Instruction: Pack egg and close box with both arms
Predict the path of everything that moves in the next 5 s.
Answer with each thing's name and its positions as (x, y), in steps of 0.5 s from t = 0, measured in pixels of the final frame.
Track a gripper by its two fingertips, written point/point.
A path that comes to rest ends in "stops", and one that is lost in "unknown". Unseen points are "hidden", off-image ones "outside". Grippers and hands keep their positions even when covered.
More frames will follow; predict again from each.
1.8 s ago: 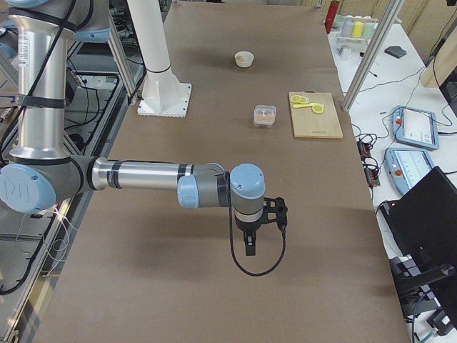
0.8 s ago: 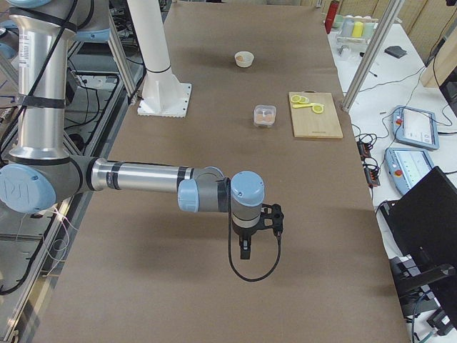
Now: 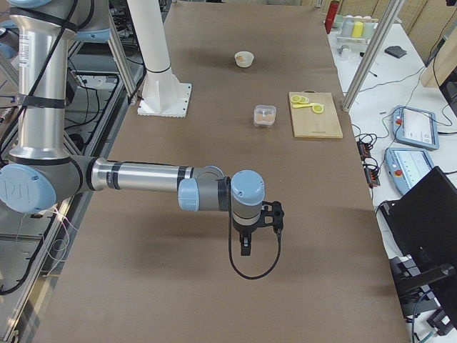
robot's left gripper: outside outside outside outside (263, 17)/(254, 21) (263, 33)/(253, 36) (256, 47)/(245, 48) (251, 54)/(241, 55) (248, 58)/(239, 59) stops
robot's right gripper: (245, 225)/(245, 250) (245, 222)/(245, 248) (246, 215)/(247, 241) (246, 214)/(248, 239) (243, 215)/(245, 240) stops

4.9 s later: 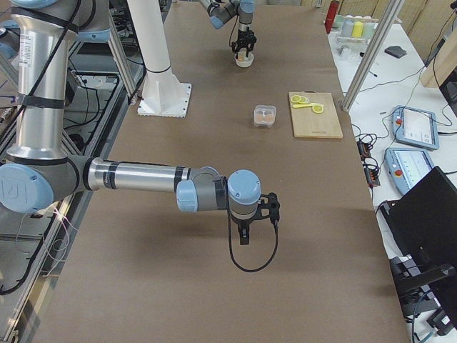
brown egg: (240, 58) (240, 57) (242, 57) (251, 63) (260, 68) (260, 79) (258, 90) (258, 98) (258, 106) (259, 109) (260, 112)
robot's left gripper: (247, 59)/(238, 60) (246, 60)/(237, 61) (245, 60)/(238, 61) (254, 58)/(248, 60) (265, 65)/(259, 67) (265, 81)/(259, 83) (262, 93)/(256, 96) (260, 104)/(255, 107) (262, 106)/(256, 109) (264, 107)/(258, 110) (266, 104)/(257, 109)

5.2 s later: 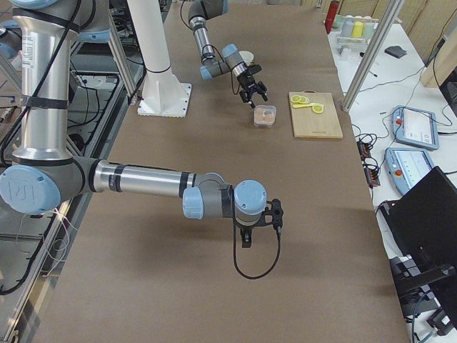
robot's left gripper: (267, 103)/(256, 109) (271, 100)/(261, 105) (283, 77)/(279, 80) (280, 44)/(280, 45) (275, 16)/(274, 21) (268, 6)/(266, 12) (265, 5)/(263, 11) (264, 5)/(263, 11) (264, 5)/(263, 10) (263, 4)/(262, 9) (262, 1)/(261, 5)
robot's right gripper: (244, 214)/(246, 240) (245, 214)/(247, 239) (253, 208)/(256, 233) (269, 192)/(273, 216) (277, 168)/(281, 188) (274, 142)/(274, 156) (266, 129)/(266, 130) (266, 116)/(266, 116) (268, 107)/(268, 107) (277, 111)/(277, 111) (280, 164)/(280, 164)

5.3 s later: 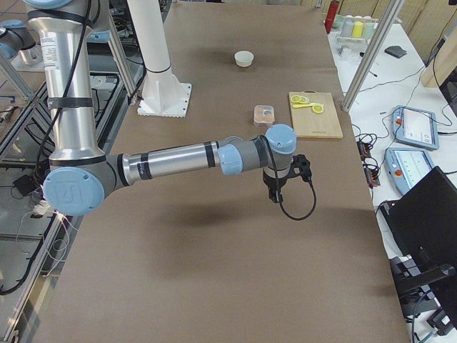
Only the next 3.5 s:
robot's left gripper: outside/(259, 2) outside stops
robot's right gripper: (272, 197)/(272, 197) (260, 235)/(260, 235) (258, 230)/(264, 247) (258, 224)/(265, 249) (261, 217)/(267, 242) (259, 220)/(263, 245) stops

